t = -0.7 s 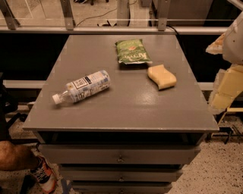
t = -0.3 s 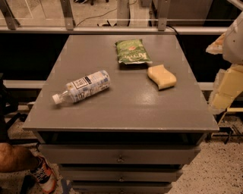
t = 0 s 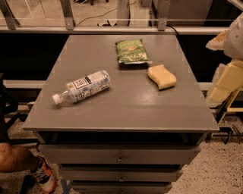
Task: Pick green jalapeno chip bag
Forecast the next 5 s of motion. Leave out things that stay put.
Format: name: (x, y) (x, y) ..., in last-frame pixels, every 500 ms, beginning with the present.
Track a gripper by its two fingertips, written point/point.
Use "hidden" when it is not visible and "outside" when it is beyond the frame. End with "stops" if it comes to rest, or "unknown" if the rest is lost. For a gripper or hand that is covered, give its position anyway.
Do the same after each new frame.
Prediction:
robot gripper: (210, 105)/(207, 46) (197, 85)/(197, 33) (186, 76)/(186, 29) (176, 72)/(176, 29) (163, 69)/(162, 30) (153, 70)/(155, 34) (145, 69)/(151, 37) (140, 69)/(149, 39) (137, 69)/(147, 41) (133, 70)/(142, 45) (132, 67)/(140, 47)

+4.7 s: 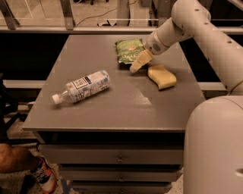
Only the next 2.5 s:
green jalapeno chip bag: (133, 52) (131, 52) (129, 51) (127, 49) (124, 38) (122, 29)
robot gripper: (132, 70)/(142, 45) (132, 65)/(139, 47) (131, 59)/(136, 49) (131, 51)/(133, 46) (129, 37)/(132, 32) (128, 27)/(131, 22)

